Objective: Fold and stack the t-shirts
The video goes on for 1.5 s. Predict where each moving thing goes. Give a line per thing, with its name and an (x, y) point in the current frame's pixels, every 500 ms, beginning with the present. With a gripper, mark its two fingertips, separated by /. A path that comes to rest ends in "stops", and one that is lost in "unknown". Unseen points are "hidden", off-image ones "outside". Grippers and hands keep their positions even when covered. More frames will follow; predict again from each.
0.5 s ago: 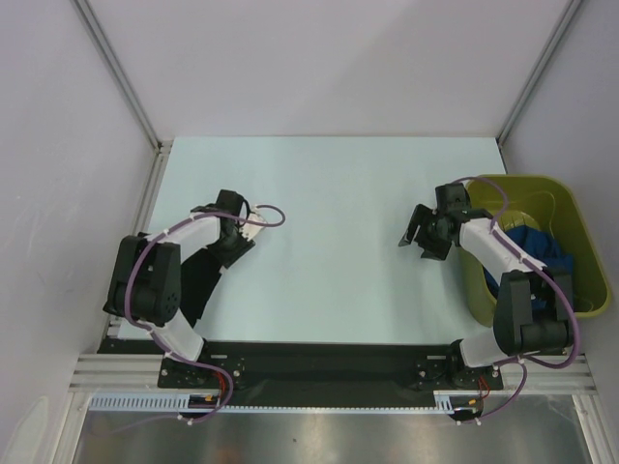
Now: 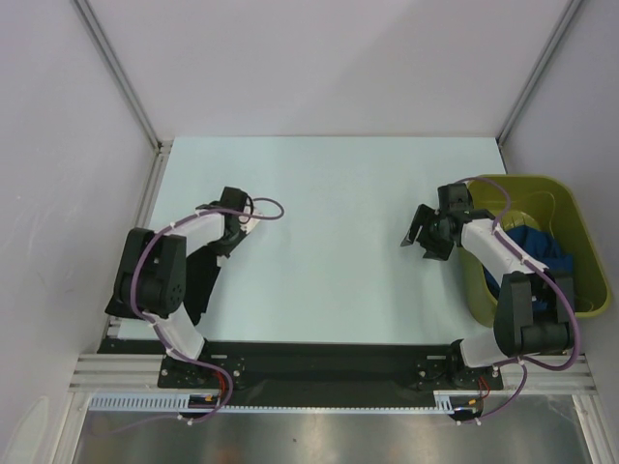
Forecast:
robot's left gripper: (217, 252)/(217, 252) (206, 229)/(216, 235) (217, 212)/(240, 227) (213, 215)/(239, 236)
robot's right gripper: (403, 244)/(424, 255) (405, 243)/(426, 255) (406, 243)/(427, 254) (427, 215)/(451, 224)

